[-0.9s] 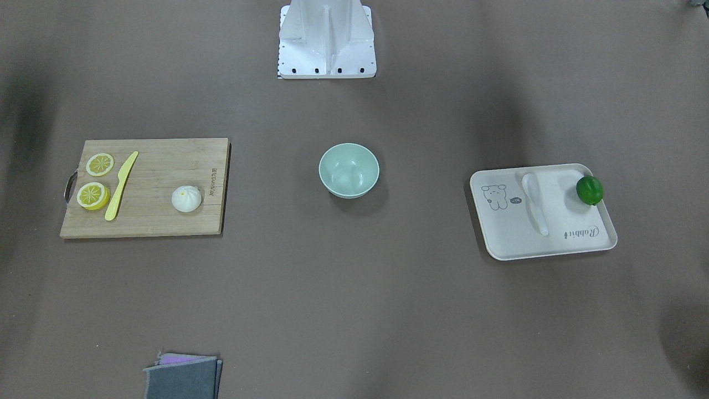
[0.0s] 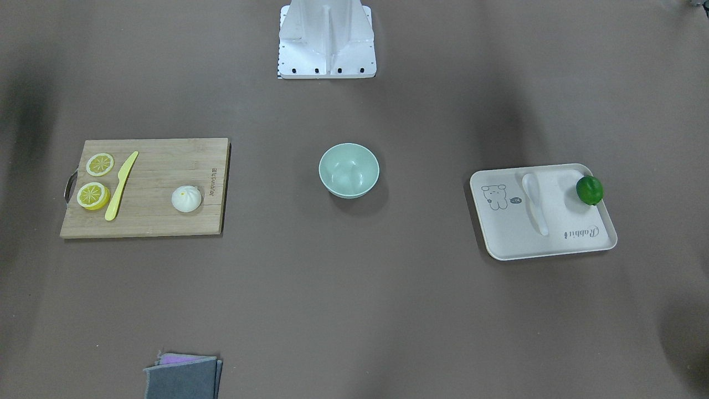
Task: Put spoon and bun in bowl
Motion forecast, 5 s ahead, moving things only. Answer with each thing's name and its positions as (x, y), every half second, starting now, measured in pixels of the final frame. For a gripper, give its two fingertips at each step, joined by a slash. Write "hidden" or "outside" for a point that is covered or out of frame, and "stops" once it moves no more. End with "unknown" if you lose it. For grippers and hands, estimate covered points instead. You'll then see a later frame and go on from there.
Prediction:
white spoon: (535, 203) (535, 203) (535, 203) (535, 203) (535, 203) (535, 203) (535, 203) (535, 203) (535, 203) (499, 200) (448, 195)
robot's left gripper: outside outside outside outside outside/(696, 159) (699, 191)/(656, 180) (622, 209)/(585, 203) (567, 218)/(537, 214) (548, 217)/(531, 215) (529, 214)/(526, 213) (472, 213)/(470, 213)
robot's right gripper: outside outside outside outside outside (39, 205)/outside (123, 207)/(80, 216) (164, 204)/(122, 213) (177, 204)/(136, 212) (188, 202)/(148, 210) (195, 199)/(159, 206)

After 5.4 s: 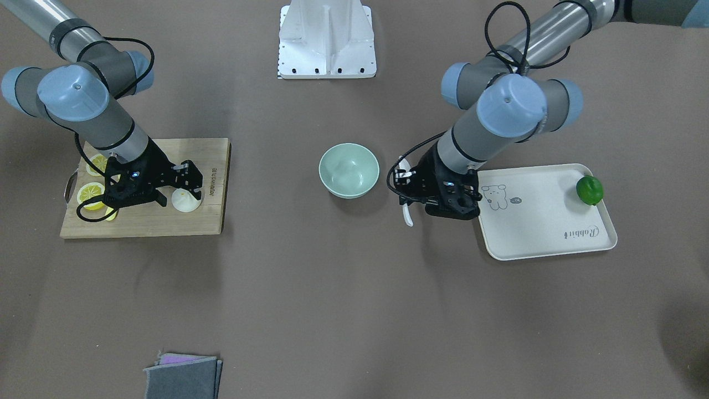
white spoon: (404, 192) (364, 182) (356, 183) (354, 184) (354, 184) (352, 180) stops
white bun: (186, 198) (189, 197) (214, 193) (256, 181) (315, 158) (339, 165) (346, 177) stops
robot's left gripper: (406, 202)/(403, 201) (366, 192)/(363, 191) (375, 193)/(353, 190) (473, 203)/(434, 193) (582, 207)/(543, 192) (597, 206)/(558, 191) (611, 205)/(571, 191) (666, 201)/(623, 184) outside/(675, 164) outside/(688, 157) outside/(691, 156)
robot's right gripper: (199, 198)/(167, 204) (196, 198)/(181, 201) (202, 197)/(194, 198) (267, 180)/(261, 181) (336, 156)/(331, 157) (362, 157)/(346, 158) (309, 162)/(269, 164) (138, 187)/(93, 191) outside outside outside

